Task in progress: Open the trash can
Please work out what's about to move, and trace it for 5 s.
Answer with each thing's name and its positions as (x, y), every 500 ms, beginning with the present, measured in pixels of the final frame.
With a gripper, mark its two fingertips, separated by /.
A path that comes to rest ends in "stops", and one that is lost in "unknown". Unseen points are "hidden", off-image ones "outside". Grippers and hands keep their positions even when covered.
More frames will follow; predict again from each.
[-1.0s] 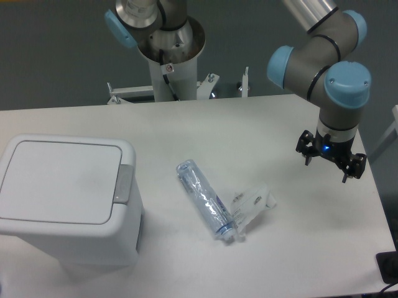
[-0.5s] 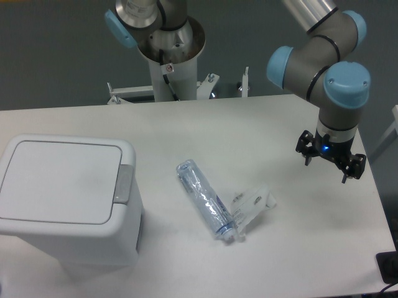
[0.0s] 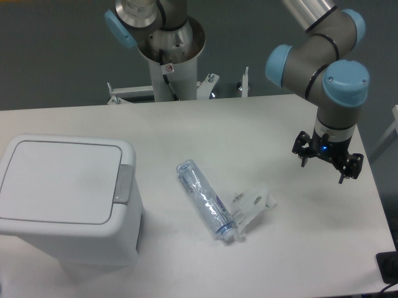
white trash can lid: (60, 182) (60, 182) (60, 182) (60, 182) (60, 182) (60, 182) (60, 182) (49, 178) (9, 162) stops
gripper: (341, 179)/(307, 164) (315, 180)/(278, 171) (261, 196)/(221, 188) (223, 195)/(180, 184) (189, 191)/(143, 175) (178, 198)/(132, 182) (172, 202)/(127, 185) (172, 203)/(127, 187) (172, 205)/(127, 189) (191, 203)/(144, 189) (250, 206)/(205, 195)

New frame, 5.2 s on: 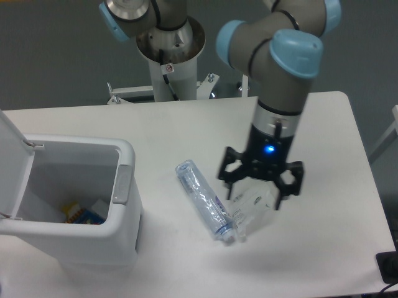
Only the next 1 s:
gripper: (273, 207)/(229, 197) (328, 192)/(288, 179) (326, 186)/(291, 170)

